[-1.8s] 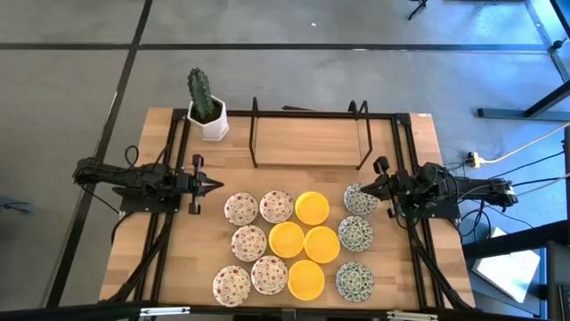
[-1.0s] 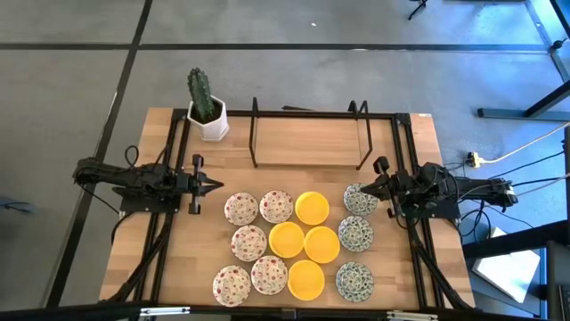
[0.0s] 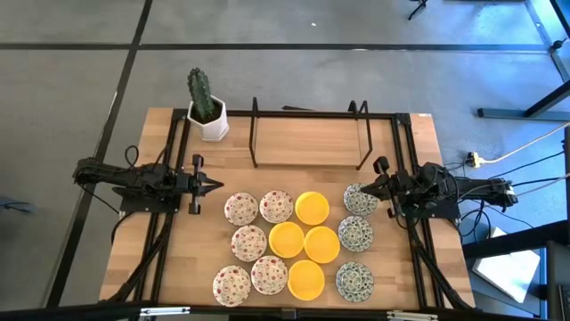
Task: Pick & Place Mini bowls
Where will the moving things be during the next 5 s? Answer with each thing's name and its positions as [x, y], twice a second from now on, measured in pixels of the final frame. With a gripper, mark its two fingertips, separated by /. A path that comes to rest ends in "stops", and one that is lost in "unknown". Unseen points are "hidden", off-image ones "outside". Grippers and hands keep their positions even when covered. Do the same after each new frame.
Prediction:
robot's left gripper: [224, 185]/[224, 185] [224, 185]/[224, 185] [223, 180]/[223, 180] [212, 161]/[212, 161] [234, 148]/[234, 148] [245, 170]/[245, 170] [241, 184]/[241, 184] [241, 187]/[242, 194] [244, 185]/[245, 199] stops

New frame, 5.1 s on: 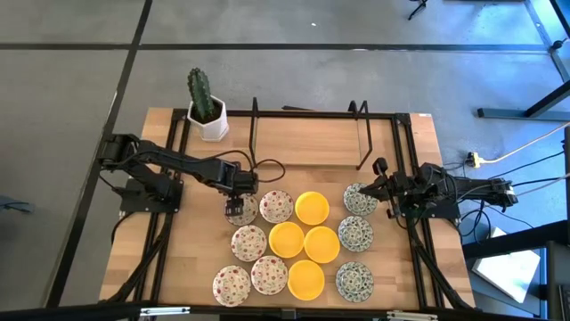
white bowl with red floral pattern: [241, 209] [240, 209] [250, 191] [267, 161] [284, 131] [290, 122] [288, 128] [285, 133] [282, 132] stops
robot's left gripper: [241, 186]/[241, 200] [241, 192]/[241, 196] [242, 182]/[242, 183] [249, 162]/[249, 162] [278, 112]/[278, 112] [285, 107]/[285, 107] [277, 119]/[278, 119] [278, 121]/[278, 121] [272, 122]/[273, 123] [268, 117]/[272, 123] [270, 111]/[274, 120]

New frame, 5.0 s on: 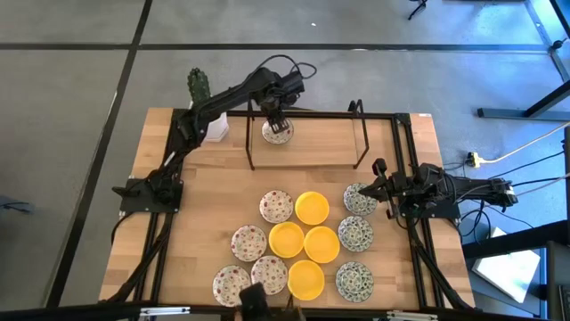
robot's left gripper: [270, 111]/[274, 120] [285, 132]/[285, 136] [250, 152]/[250, 152] [243, 151]/[243, 151] [240, 153]/[240, 153] [242, 155]/[242, 156] stops
robot's right gripper: [360, 194]/[360, 193] [360, 194]/[360, 193] [360, 193]/[359, 192] [359, 191]/[359, 190] [360, 187]/[360, 187] [359, 190]/[359, 189] [365, 176]/[365, 175] [364, 196]/[365, 193] [362, 191]/[370, 180] stops

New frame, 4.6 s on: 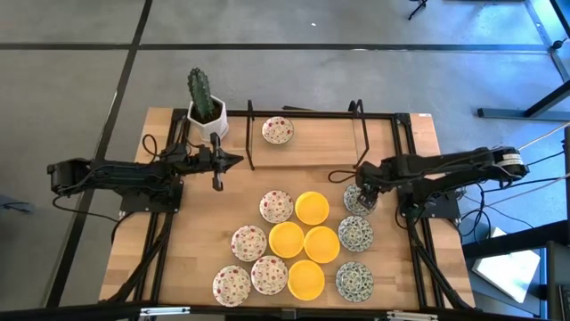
blue-green patterned bowl: [361, 199] [359, 198] [357, 198] [355, 197] [344, 179] [328, 137] [326, 128] [327, 129] [330, 130] [336, 130] [338, 129]
robot's right gripper: [361, 194]/[368, 183] [361, 194]/[368, 184] [361, 191]/[365, 186] [359, 184]/[359, 184] [349, 163]/[349, 163] [338, 113]/[338, 113] [331, 112]/[331, 111] [328, 121]/[329, 121] [332, 117]/[332, 116] [340, 123]/[341, 119] [335, 114]/[337, 111]

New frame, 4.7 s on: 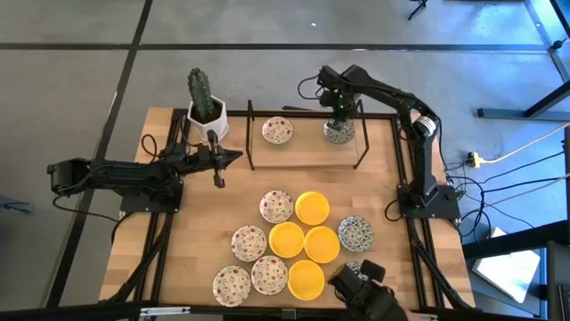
robot's right gripper: [340, 119]/[341, 115] [316, 108]/[317, 104] [339, 169]/[339, 169] [355, 189]/[355, 189] [349, 194]/[349, 194] [348, 196]/[348, 194] [348, 196]/[348, 195] [348, 196]/[348, 195] [348, 197]/[348, 195] [347, 195]/[347, 193] [341, 195]/[341, 193]

